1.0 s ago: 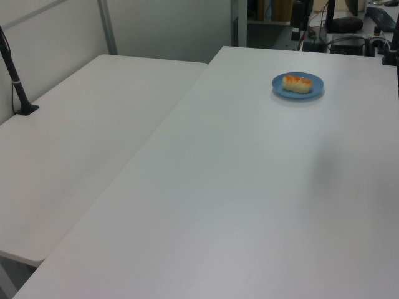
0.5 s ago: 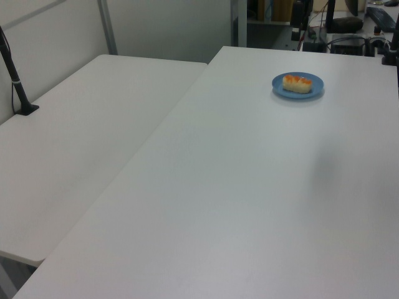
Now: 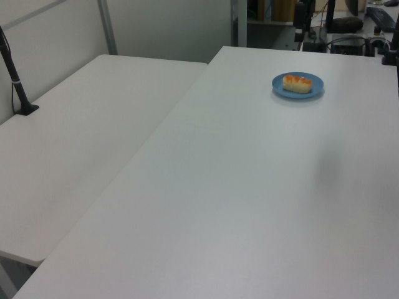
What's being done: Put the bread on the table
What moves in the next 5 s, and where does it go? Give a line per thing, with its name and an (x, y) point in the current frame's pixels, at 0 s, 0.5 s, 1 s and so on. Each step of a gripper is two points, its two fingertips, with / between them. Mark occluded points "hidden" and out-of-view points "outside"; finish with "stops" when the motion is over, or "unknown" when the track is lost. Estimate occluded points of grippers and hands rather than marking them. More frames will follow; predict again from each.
bread roll: (297, 84) (297, 84) (297, 84) (297, 84) (297, 84) (297, 84) (297, 82) (265, 80) (249, 101) (248, 116) (248, 116)
gripper: (306, 32)/(299, 42) (313, 26)/(306, 37) (317, 20)/(313, 32) (311, 35)/(306, 48) (302, 62)/(294, 72) (301, 77)/(292, 86) (298, 79)/(294, 83) (264, 78)/(260, 82) (249, 98)/(246, 103) (248, 108)/(243, 117) (250, 104)/(243, 115)

